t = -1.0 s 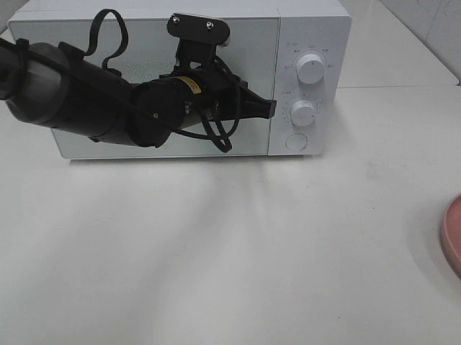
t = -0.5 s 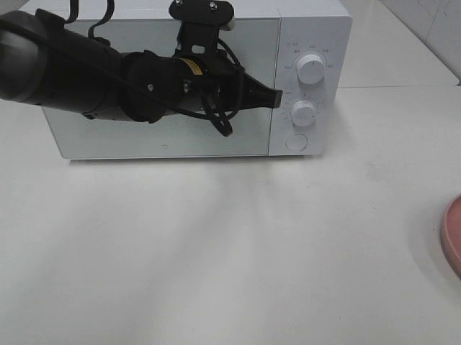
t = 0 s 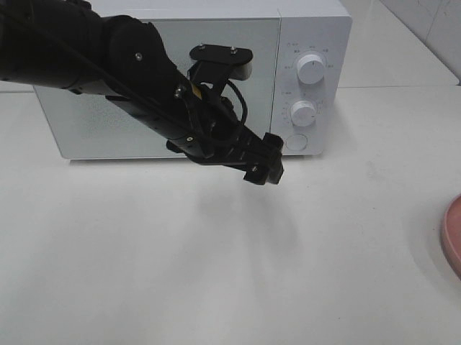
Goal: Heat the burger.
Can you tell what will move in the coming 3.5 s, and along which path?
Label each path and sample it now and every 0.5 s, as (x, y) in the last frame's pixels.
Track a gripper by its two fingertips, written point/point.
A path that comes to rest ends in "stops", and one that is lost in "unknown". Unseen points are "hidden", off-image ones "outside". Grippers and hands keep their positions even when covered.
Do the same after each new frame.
black robot gripper: (274, 180)/(279, 175) (220, 233)/(229, 226) outside outside outside outside outside outside

